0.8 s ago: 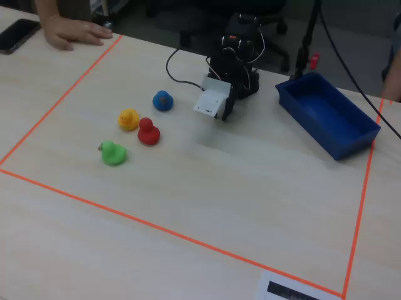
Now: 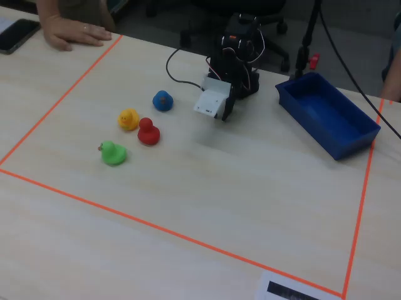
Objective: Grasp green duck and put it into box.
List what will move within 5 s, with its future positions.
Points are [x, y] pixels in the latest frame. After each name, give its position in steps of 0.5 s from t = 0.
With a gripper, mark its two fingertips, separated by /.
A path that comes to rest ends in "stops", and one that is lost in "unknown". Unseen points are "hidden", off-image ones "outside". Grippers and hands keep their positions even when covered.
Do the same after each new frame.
green rubber duck: [113, 154] [113, 154] [113, 154] [113, 154] [113, 154] [113, 154] [113, 154] [114, 154] [120, 138] [224, 102] [312, 83]
gripper: [217, 119]/[220, 120] [217, 119]/[220, 120] [217, 119]/[220, 120] [217, 119]/[220, 119] [179, 115]/[190, 121] [76, 108]/[88, 123] [86, 133]/[98, 148] [102, 150]/[113, 162] [98, 144]/[99, 147] [237, 100]/[241, 101] [311, 86]/[316, 86]

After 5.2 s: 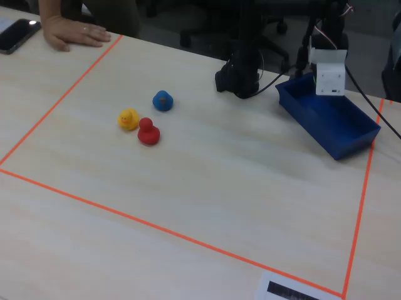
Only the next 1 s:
green rubber duck: [326, 78] [318, 99] [312, 100]
gripper: [318, 84]/[322, 84] [308, 92]/[337, 93] [233, 82]/[233, 82]

